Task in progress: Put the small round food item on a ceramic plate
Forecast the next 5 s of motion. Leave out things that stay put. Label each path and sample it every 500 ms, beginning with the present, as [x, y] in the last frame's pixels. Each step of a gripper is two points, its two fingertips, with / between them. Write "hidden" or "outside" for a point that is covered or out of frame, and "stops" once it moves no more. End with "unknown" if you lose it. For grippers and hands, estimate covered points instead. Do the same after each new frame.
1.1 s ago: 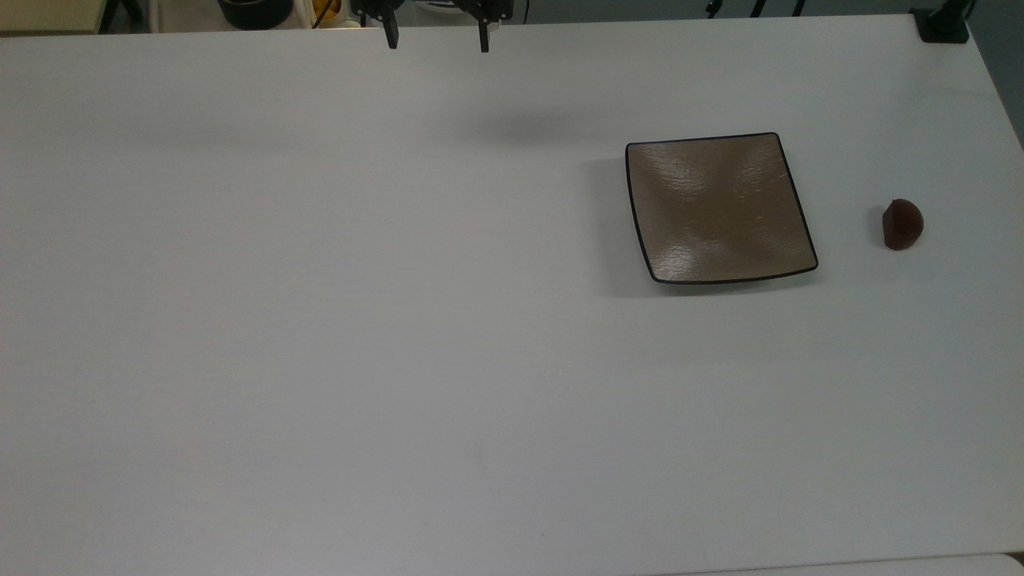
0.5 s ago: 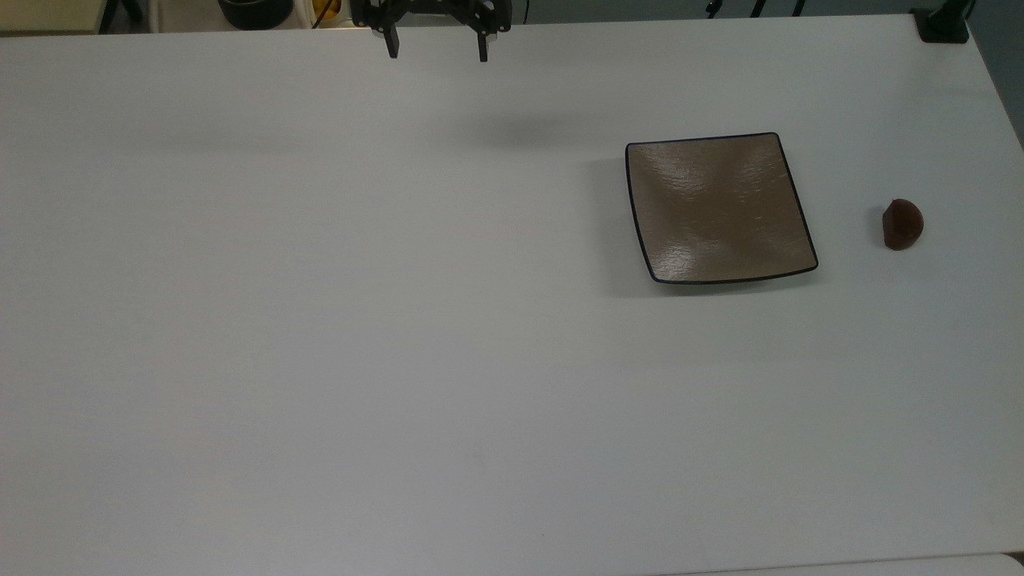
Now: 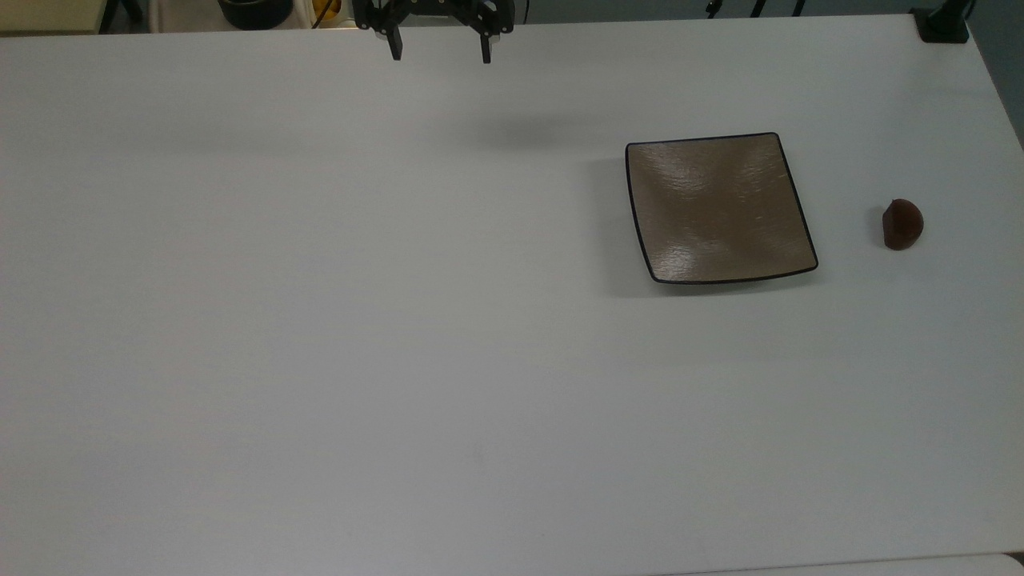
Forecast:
small brown food item: [902, 224] [902, 224] [902, 224] [902, 224] [902, 224] [902, 224] [902, 224] [902, 224] [903, 225] [910, 214] [888, 174]
gripper: [403, 54]/[484, 57] [483, 106]/[564, 112] [627, 143]/[711, 142] [747, 162]/[831, 154] [824, 167]/[902, 156] [854, 191]/[929, 181] [869, 213]/[941, 202] [870, 228]/[940, 217] [879, 234]/[925, 226] [902, 230]/[920, 227] [887, 176]/[899, 174]

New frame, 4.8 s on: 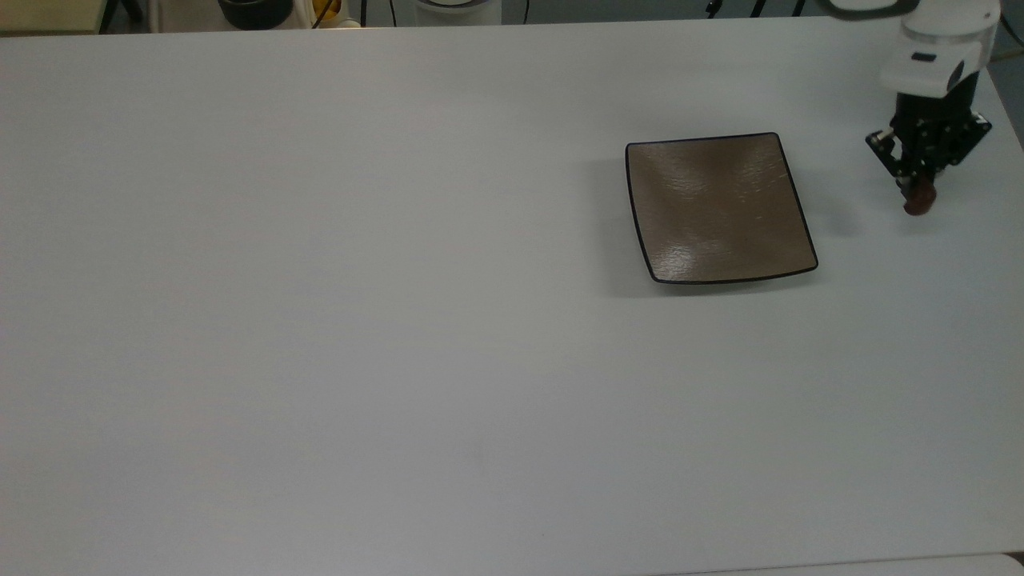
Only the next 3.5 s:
small brown food item: [920, 192] [836, 145] [743, 155] [728, 208] [726, 197] stops
gripper: [913, 199]/[926, 197] [825, 148]/[837, 146] [731, 152]/[755, 151] [701, 150]/[770, 148] [613, 119]/[685, 117] [497, 71]/[576, 82] [406, 81]/[486, 84] [389, 81]/[470, 83]

